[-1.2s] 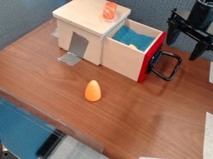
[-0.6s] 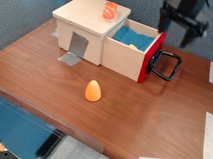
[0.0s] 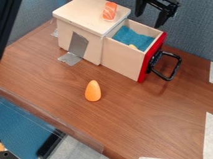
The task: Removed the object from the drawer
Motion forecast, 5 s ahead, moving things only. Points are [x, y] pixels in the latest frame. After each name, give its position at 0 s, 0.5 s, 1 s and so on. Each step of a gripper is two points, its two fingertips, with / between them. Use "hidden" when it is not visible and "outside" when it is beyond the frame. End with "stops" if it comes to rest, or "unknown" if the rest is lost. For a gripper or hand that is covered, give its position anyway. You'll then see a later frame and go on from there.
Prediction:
salmon sushi toy: [110, 12] [110, 12] [110, 12] [110, 12] [110, 12] [110, 12] [110, 12] [110, 12] [109, 11] [106, 10] [105, 14]
black robot gripper: [137, 16]/[156, 28] [120, 38]/[139, 50] [118, 45]/[135, 55] [121, 45]/[131, 50] [123, 35]/[129, 38] [123, 26]/[128, 29] [122, 24]/[137, 33] [127, 6]/[146, 14] [112, 0]/[131, 8] [95, 3]/[113, 11] [97, 9]/[111, 16]

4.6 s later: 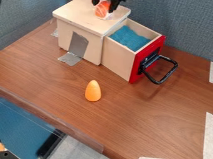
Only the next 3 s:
salmon sushi toy: [104, 10] [106, 15] [113, 28] [116, 59] [115, 95] [110, 111] [107, 115]
black robot gripper: [95, 5]/[110, 13] [98, 10]/[111, 17] [106, 23]/[117, 30] [111, 53]/[121, 63] [112, 89]/[120, 101] [107, 102]/[115, 118] [103, 103]/[111, 122]

